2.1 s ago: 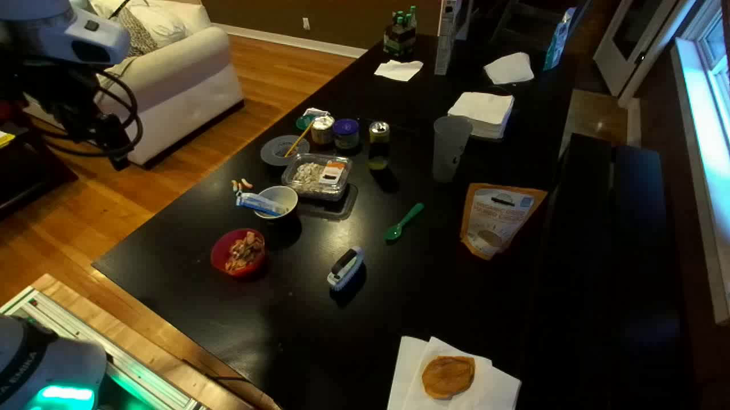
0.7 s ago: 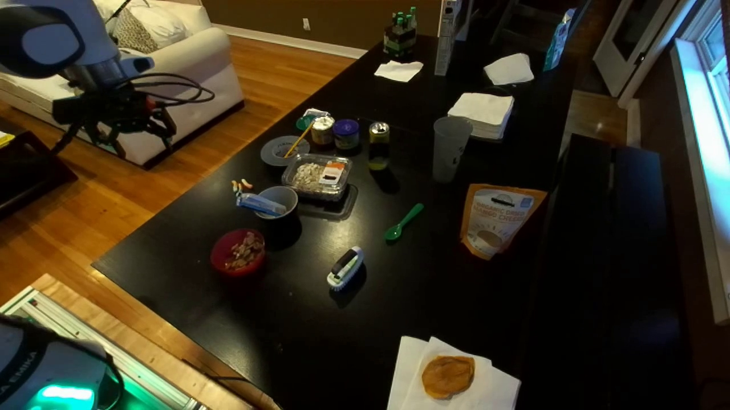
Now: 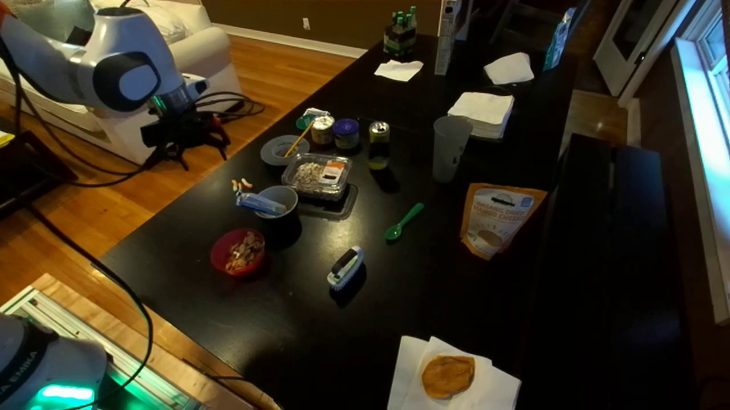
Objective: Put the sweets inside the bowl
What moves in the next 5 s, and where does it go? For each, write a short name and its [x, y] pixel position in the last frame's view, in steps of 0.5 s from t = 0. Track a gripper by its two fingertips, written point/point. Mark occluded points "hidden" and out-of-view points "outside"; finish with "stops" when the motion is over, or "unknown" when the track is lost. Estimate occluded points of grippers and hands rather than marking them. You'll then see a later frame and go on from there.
orange and white gummy sweet: [235, 186] [235, 186] [235, 186] [235, 186] [236, 186] [236, 187] [237, 188] [239, 185] [241, 173] [249, 174] [258, 189]
gripper: [223, 158]/[189, 168] [226, 167]/[192, 177] [231, 172]/[198, 182] [247, 192]/[218, 201] [245, 193]/[225, 200] [245, 191]/[231, 196] [242, 192]/[238, 193] [240, 189]/[239, 190] [234, 172]/[232, 173] [254, 171]/[252, 171] [263, 188]/[259, 189]

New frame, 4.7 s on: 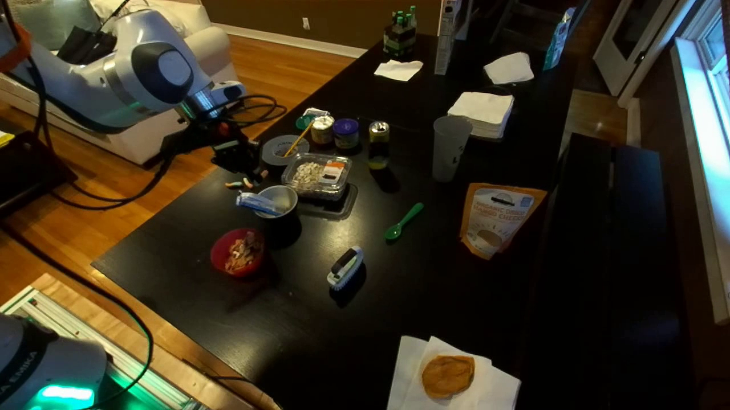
green and white gummy sweet: [234, 184] [234, 184] [234, 184] [234, 184] [234, 184] [234, 184] [234, 184] [234, 184] [234, 184] [239, 180] [249, 167]
gripper: [260, 181]/[258, 181] [264, 186]/[253, 189] [234, 168]/[205, 177] [225, 173]/[193, 188] [221, 170]/[191, 187] [213, 169]/[188, 188] [222, 169]/[203, 189] [228, 178]/[219, 187] [228, 185]/[225, 187] [228, 175]/[227, 176] [239, 147]/[238, 148]

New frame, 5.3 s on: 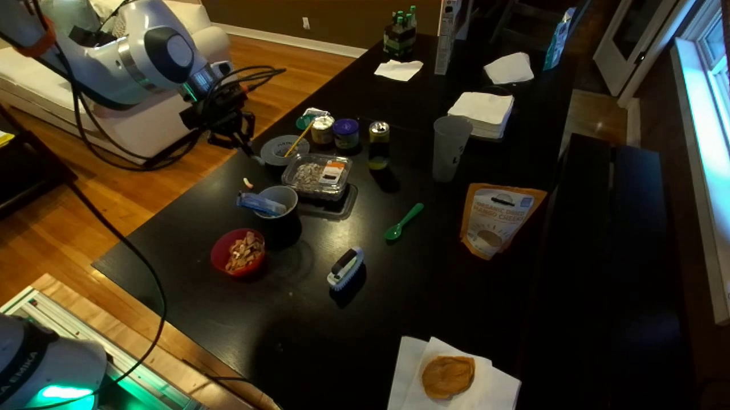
green and white gummy sweet: [257, 158] [263, 185] [270, 198] [274, 201] [278, 204] stops
gripper: [251, 153]/[250, 154] [260, 181]/[259, 182] [268, 185]/[261, 187] [236, 164]/[211, 172] [227, 169]/[195, 183] [239, 170]/[211, 185] [242, 172]/[216, 187] [247, 178]/[230, 188] [248, 179]/[238, 185] [248, 182]/[241, 186] [244, 174]/[243, 174]

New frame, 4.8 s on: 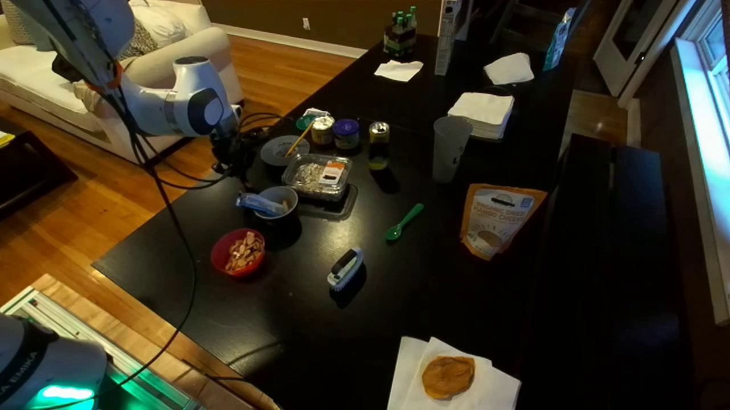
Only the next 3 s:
orange and yellow gummy sweet: [246, 184] [244, 169] [257, 168] [268, 188] [277, 204] stops
gripper: [245, 181]/[244, 181] [242, 169]/[241, 169] [257, 160]/[256, 161] [266, 186]/[264, 187] [268, 174]/[248, 180] [240, 146]/[207, 151] [184, 130]/[156, 135]

